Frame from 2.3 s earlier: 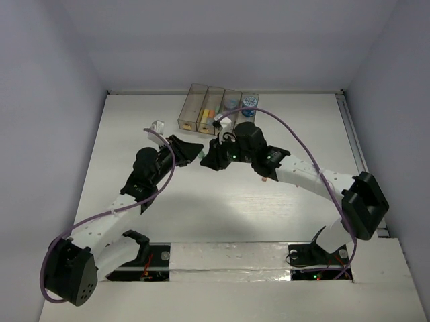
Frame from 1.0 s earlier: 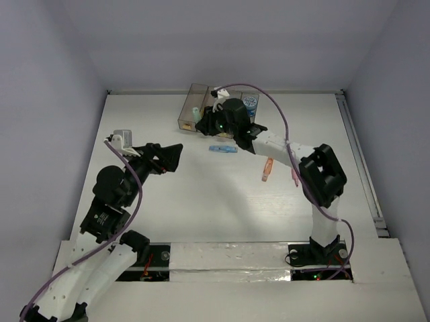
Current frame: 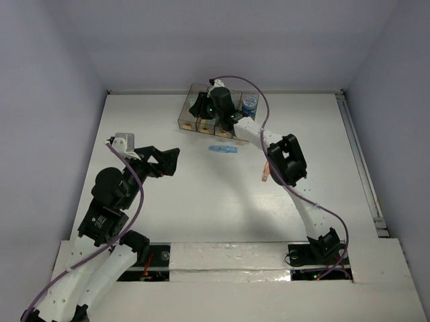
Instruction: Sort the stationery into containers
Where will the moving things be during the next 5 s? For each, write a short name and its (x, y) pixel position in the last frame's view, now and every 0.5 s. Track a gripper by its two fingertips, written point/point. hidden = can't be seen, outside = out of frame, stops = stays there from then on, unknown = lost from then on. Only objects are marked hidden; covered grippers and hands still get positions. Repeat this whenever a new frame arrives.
green correction tape pen: (193, 106) (189, 117) stops
blue correction tape pen: (223, 149) (223, 149) (223, 149) (223, 149) (223, 149) (213, 159) (213, 160) (213, 161) (211, 138) (207, 144) (204, 146)
robot's left gripper: (154, 146)/(179, 148) (154, 146)/(179, 148) (170, 149)/(175, 150) (168, 148)/(177, 149) (169, 147)/(177, 149) (169, 147)/(177, 149) (172, 149)/(178, 150) (182, 158)/(186, 158) (185, 169)/(191, 169) (200, 169)/(207, 170) (206, 164)/(212, 164)
robot's right gripper: (189, 111)/(196, 111) (195, 118)/(201, 118) (212, 129)/(212, 129) (217, 151)/(225, 141) (219, 156)/(228, 145) (208, 162)/(213, 158) (203, 162)/(211, 156) (206, 156)/(210, 154) (205, 131)/(210, 130) (203, 139)/(207, 139) (200, 139)/(204, 139)

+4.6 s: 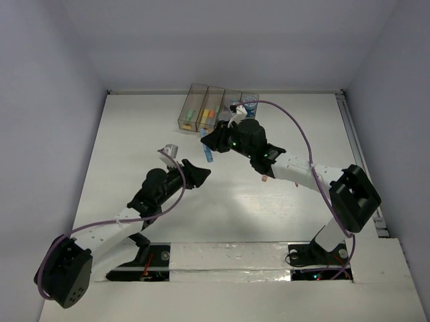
robot's left gripper: (202, 169)/(209, 170) (206, 162)/(212, 163) (208, 159)/(210, 160) (207, 161)/(209, 161) (205, 160)/(207, 160) (207, 158)/(209, 158) (206, 158)/(209, 159) (207, 160)/(209, 160) (209, 158)/(212, 158) (209, 159)/(212, 159) (207, 154)/(209, 154)
robot's right gripper: (202, 138)/(206, 138) (200, 140)/(203, 140) (199, 141)/(202, 140) (200, 149)/(204, 148) (200, 152)/(204, 151) (196, 148)/(211, 147) (193, 136)/(204, 135) (196, 141)/(201, 140) (200, 141)/(204, 140) (203, 142)/(206, 142) (198, 135)/(202, 135)

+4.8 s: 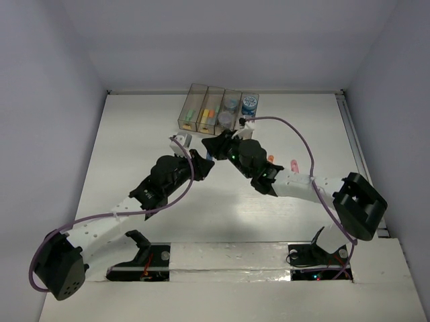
blue correction tape pen: (209, 153) (205, 135) (200, 117) (195, 109) (192, 114) (192, 118) stops
orange correction tape pen: (267, 168) (267, 168) (267, 168) (267, 168) (267, 168) (267, 168) (267, 168) (267, 168) (268, 168) (268, 164) (250, 152)
robot's left gripper: (209, 159)/(212, 159) (199, 152)/(205, 152) (189, 157)/(206, 161) (182, 162)/(200, 165) (182, 163)/(200, 165) (184, 164)/(202, 166) (198, 169)/(215, 173) (201, 168)/(215, 172) (204, 174)/(217, 177) (214, 179)/(225, 182) (221, 179)/(231, 182)
robot's right gripper: (202, 142)/(206, 142) (191, 128)/(195, 128) (194, 104)/(198, 105) (192, 99)/(195, 100) (187, 91)/(196, 94) (204, 107)/(205, 107) (247, 146)/(257, 149) (270, 154)/(285, 158) (266, 162)/(275, 164) (267, 161)/(272, 162) (249, 142)/(253, 144)

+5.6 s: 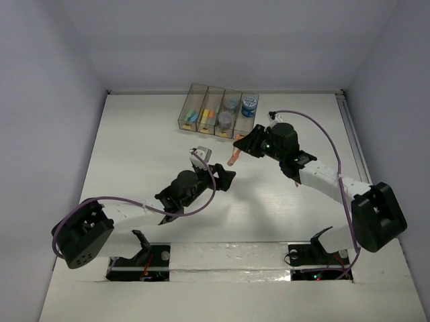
orange correction tape pen: (235, 150) (231, 152) (230, 152) (229, 153) (228, 150) (224, 151) (221, 152) (224, 153) stops
robot's left gripper: (219, 166)/(234, 171) (218, 161)/(233, 166) (224, 162)/(230, 165) (227, 164)/(230, 165) (225, 161)/(228, 162) stops
robot's right gripper: (234, 144)/(237, 145) (229, 147)/(231, 148) (227, 147)/(230, 148) (227, 147)/(229, 148) (226, 144)/(229, 145) (222, 146)/(225, 147) (218, 150)/(223, 151) (210, 147)/(224, 148) (212, 142)/(222, 143) (216, 143)/(220, 143) (214, 147)/(218, 147)

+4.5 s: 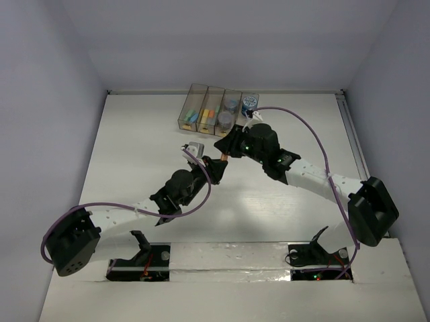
orange correction tape pen: (224, 153) (224, 155) (221, 154) (218, 153) (205, 131) (193, 113) (192, 115) (196, 119) stops
pink correction tape pen: hidden hidden hidden (295, 173) (295, 173) hidden (295, 173) hidden (295, 173) (292, 172) (283, 169)
robot's left gripper: (223, 159)/(226, 160) (222, 160)/(225, 161) (220, 159)/(223, 160) (217, 157)/(220, 157) (195, 157)/(214, 161) (184, 166)/(205, 169) (178, 165)/(200, 166) (187, 162)/(209, 165) (197, 162)/(218, 168) (200, 163)/(220, 170) (201, 163)/(220, 169)
robot's right gripper: (216, 143)/(220, 143) (214, 147)/(218, 147) (212, 147)/(216, 147) (209, 142)/(213, 142) (198, 122)/(202, 123) (188, 102)/(191, 103) (186, 92)/(197, 96) (223, 111)/(225, 112) (292, 154)/(304, 163) (289, 170)/(302, 176) (275, 168)/(287, 170)

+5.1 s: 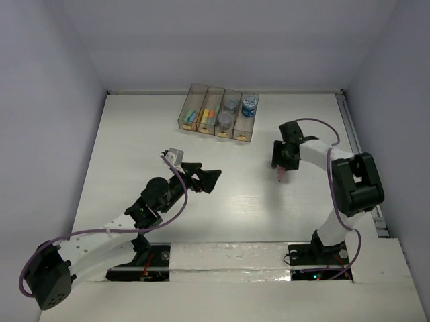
pink correction tape pen: (282, 169) (249, 168) (245, 169) (244, 168) (242, 162) (233, 163) (226, 168) (224, 168) (224, 169) (226, 177) (223, 175)
robot's left gripper: (201, 163)/(220, 170) (197, 161)/(217, 167) (196, 162)/(216, 166) (197, 164)/(217, 168) (197, 164)/(217, 168) (202, 157)/(221, 160) (212, 156)/(226, 158) (221, 161)/(226, 161) (218, 160)/(225, 161) (216, 160)/(225, 161) (221, 162)/(225, 163)
robot's right gripper: (272, 167)/(284, 169) (241, 171)/(253, 167) (246, 182)/(256, 179) (245, 178)/(249, 177) (248, 177)/(249, 176) (239, 175)/(240, 174) (232, 180)/(233, 179) (229, 180)/(229, 179) (230, 176)/(230, 175) stops

